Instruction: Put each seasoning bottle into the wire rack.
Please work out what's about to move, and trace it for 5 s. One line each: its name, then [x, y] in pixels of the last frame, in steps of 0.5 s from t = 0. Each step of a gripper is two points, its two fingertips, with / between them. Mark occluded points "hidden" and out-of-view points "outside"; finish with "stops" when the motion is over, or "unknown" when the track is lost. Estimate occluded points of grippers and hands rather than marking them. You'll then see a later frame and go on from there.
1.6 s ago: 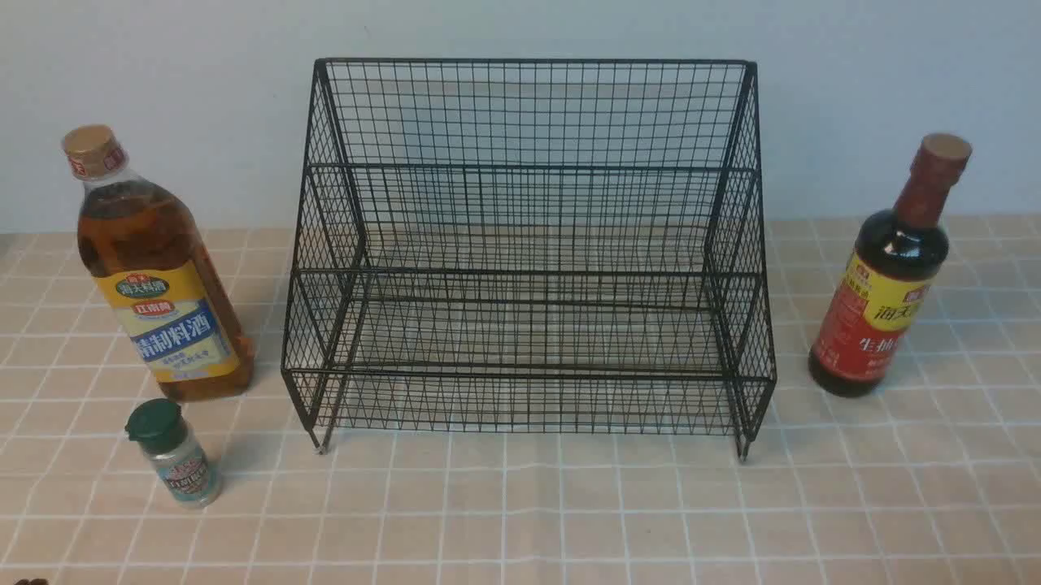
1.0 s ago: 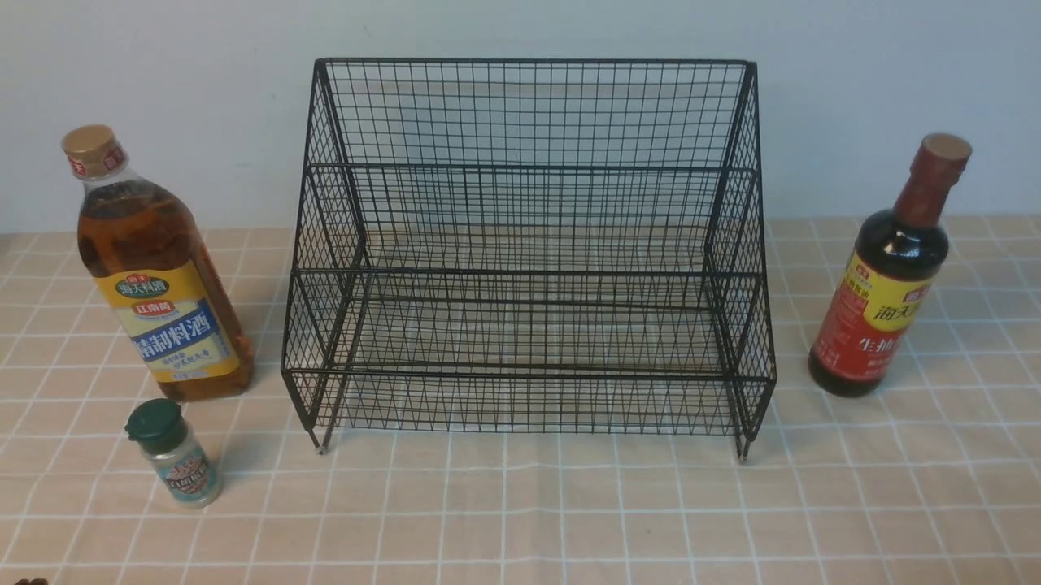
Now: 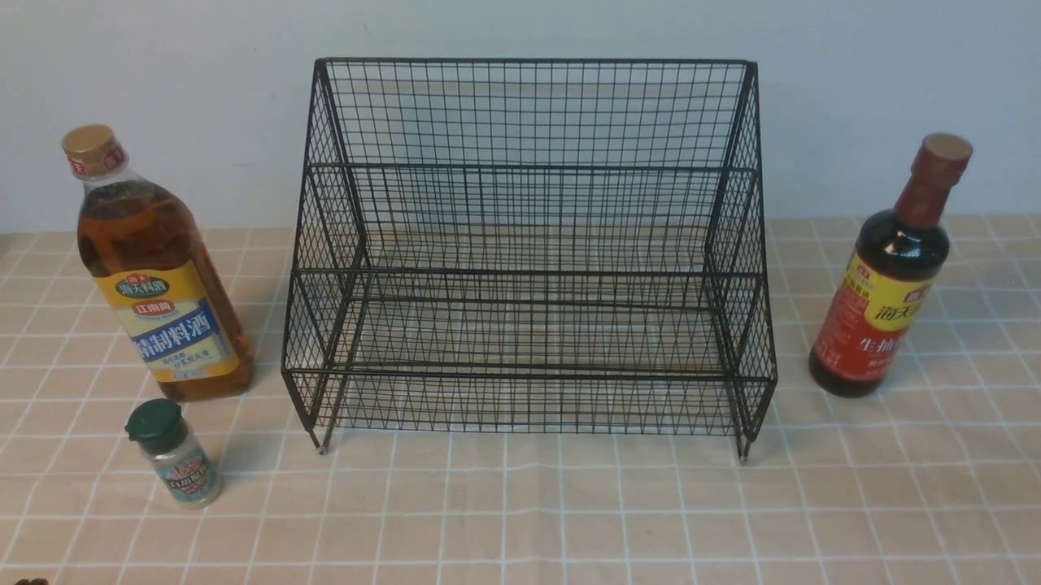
dark soy sauce bottle: [883, 284] [883, 284] [883, 284] [883, 284] [883, 284] [930, 231] [940, 106] [748, 104] [690, 163] [677, 224] [676, 253]
right gripper: outside outside outside [919, 107]/[934, 174] [877, 176]/[897, 234] [920, 122]/[943, 190] outside [670, 0]/[701, 26] [653, 45]/[689, 94] [638, 127]/[676, 172] [640, 131]/[684, 169]

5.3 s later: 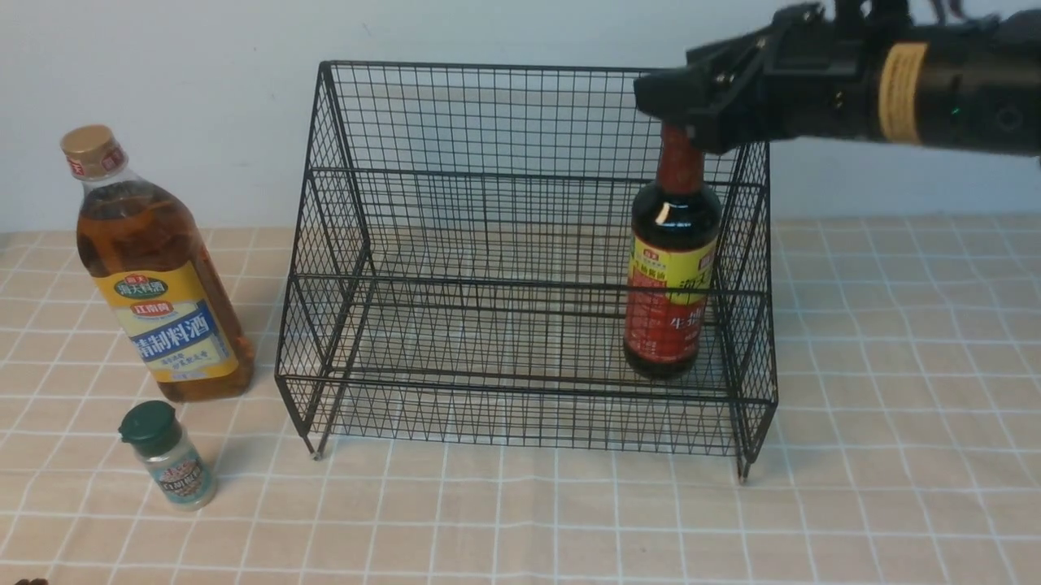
right gripper: [641, 93]/[691, 132] outside outside outside [1009, 89]/[1039, 138] outside outside outside outside outside outside

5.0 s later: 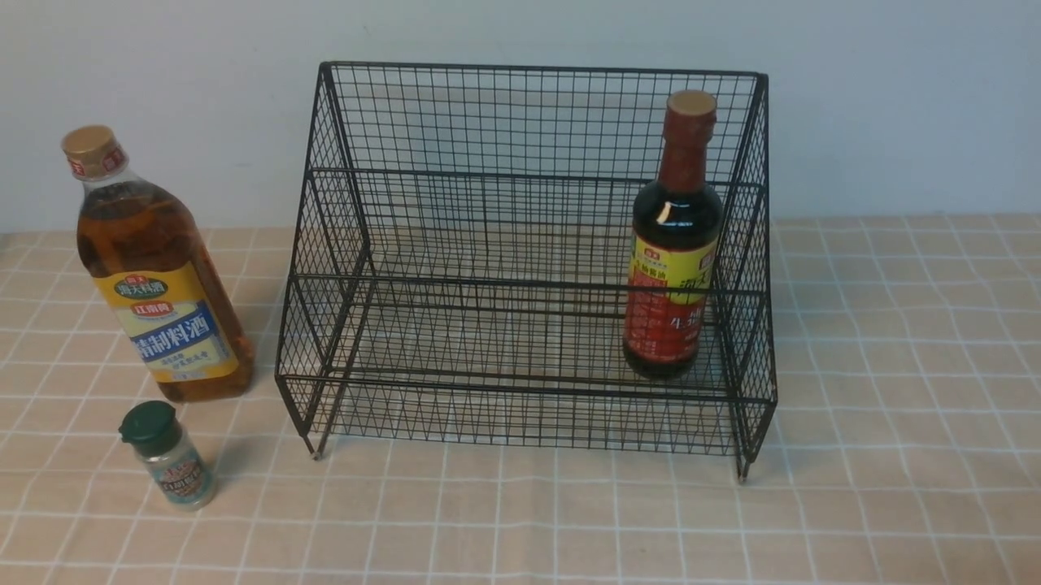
small green-capped shaker: [169, 455] [169, 455] [169, 455] [169, 455] [169, 455] [169, 455] [141, 445] [335, 330] [366, 337] [375, 347] [378, 358]
left gripper: outside [19, 439]/[50, 525] [143, 409]/[101, 484] [189, 384]/[148, 435] [203, 387]/[163, 447] [215, 409]/[166, 462] [163, 398]/[127, 429] [361, 284]/[316, 320] [399, 301]/[352, 326] [324, 231]/[283, 251] [221, 141]/[187, 157]

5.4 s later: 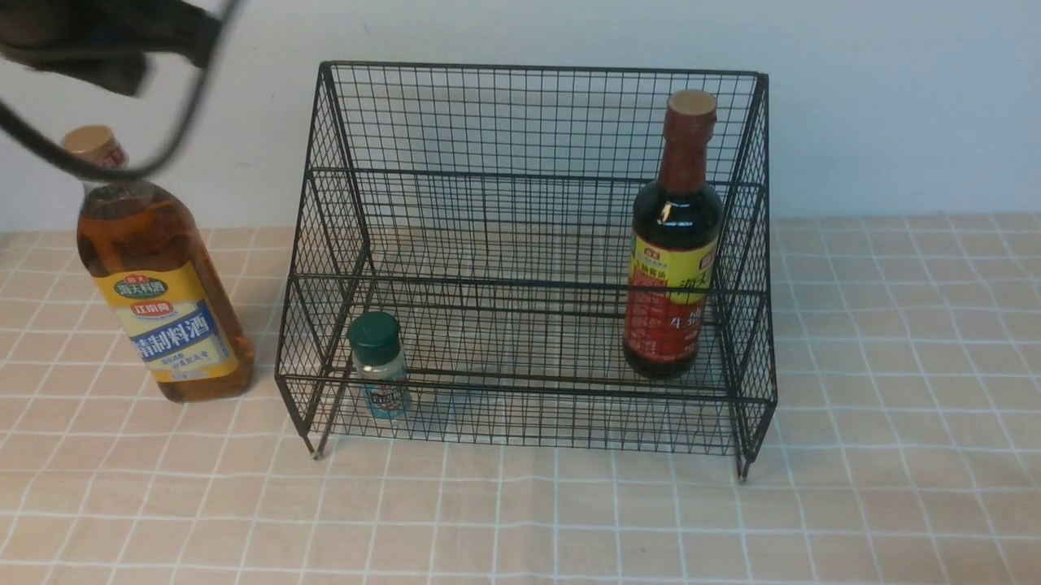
amber cooking wine bottle: [158, 278] [158, 278] [158, 278] [161, 276] [125, 271] [103, 198] [157, 128] [278, 104] [330, 147] [353, 223] [356, 219]
left gripper: [138, 68]/[111, 81] [145, 114]/[69, 115] [151, 159]/[28, 150] [146, 171]/[85, 171] [124, 163]/[52, 156] outside outside outside outside [350, 96]/[283, 89] [355, 94]/[288, 86]

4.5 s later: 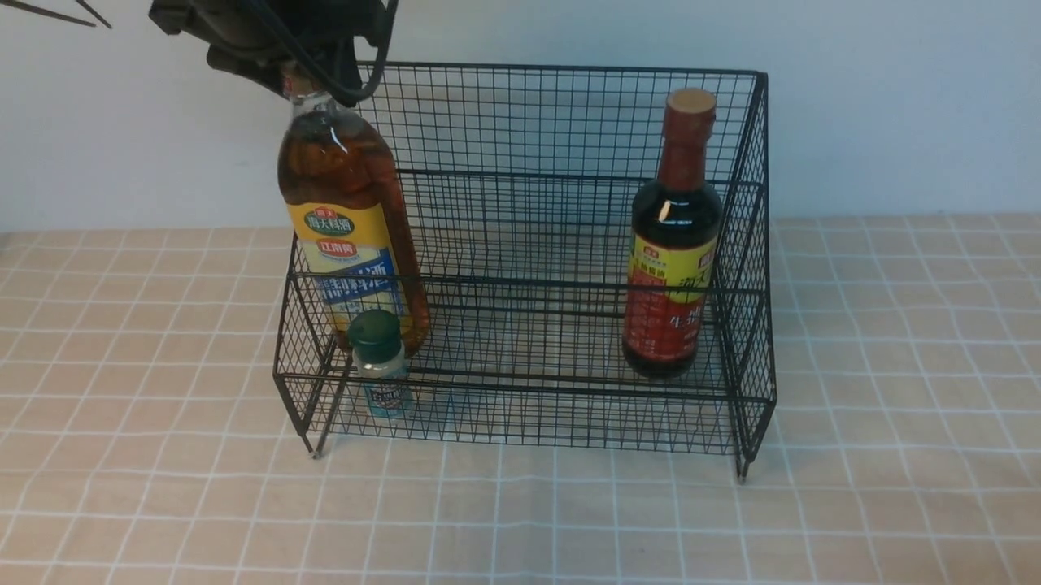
amber cooking wine bottle: [353, 223] [356, 219] [374, 223] [391, 226] [408, 229] stops

